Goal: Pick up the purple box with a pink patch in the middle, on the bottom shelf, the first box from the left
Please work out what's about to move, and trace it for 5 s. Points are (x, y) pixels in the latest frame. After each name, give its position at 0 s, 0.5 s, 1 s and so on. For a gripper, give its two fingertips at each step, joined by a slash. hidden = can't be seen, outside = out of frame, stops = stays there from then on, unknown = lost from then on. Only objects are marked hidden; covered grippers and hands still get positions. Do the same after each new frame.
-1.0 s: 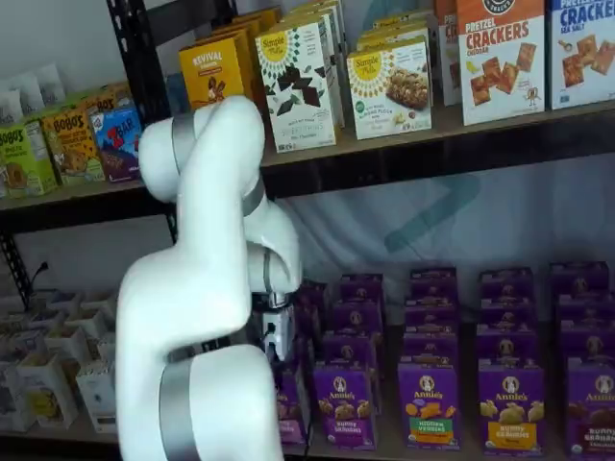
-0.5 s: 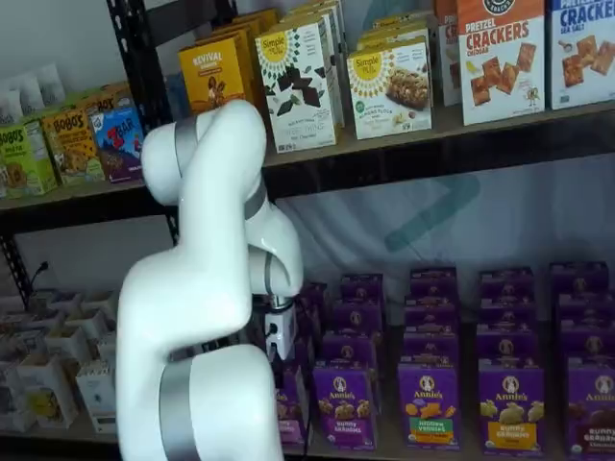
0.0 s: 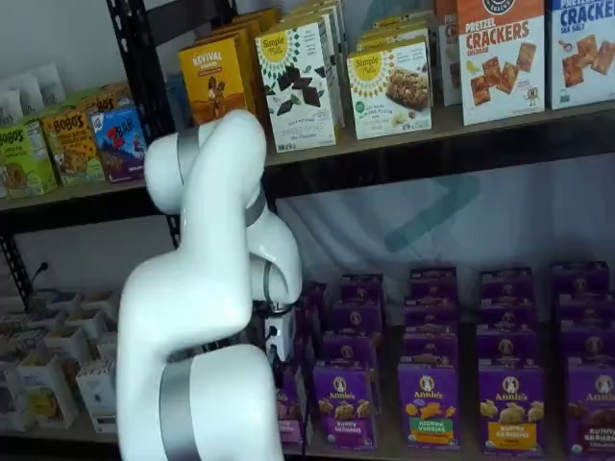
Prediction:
gripper: (279, 384)/(289, 355) (283, 388)/(293, 360) (284, 396)/(294, 369) (282, 403)/(292, 375) (283, 403)/(291, 379) (283, 403)/(290, 382) (282, 402)/(289, 382) (283, 400)/(289, 384) (283, 400)/(289, 383) (284, 399)/(288, 387) (283, 400)/(287, 389)

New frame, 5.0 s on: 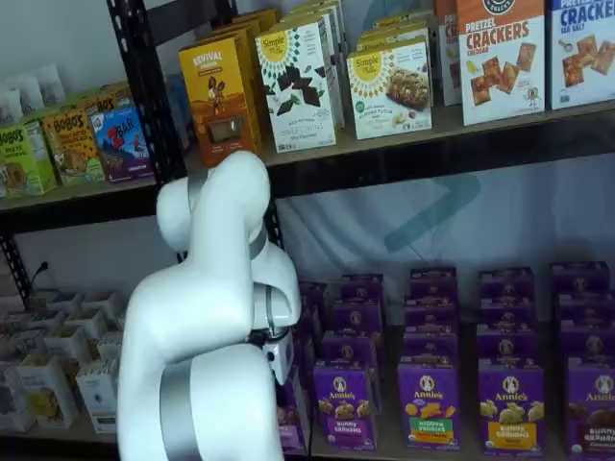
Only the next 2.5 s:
purple box with pink patch: (275, 408) (273, 410) (271, 413) (267, 417) (260, 421) (255, 423)
gripper: (283, 400)/(287, 389) (283, 400)/(286, 390) (280, 402)/(283, 391) (278, 403)/(281, 391) (265, 399)/(270, 388) (258, 388)/(263, 376)

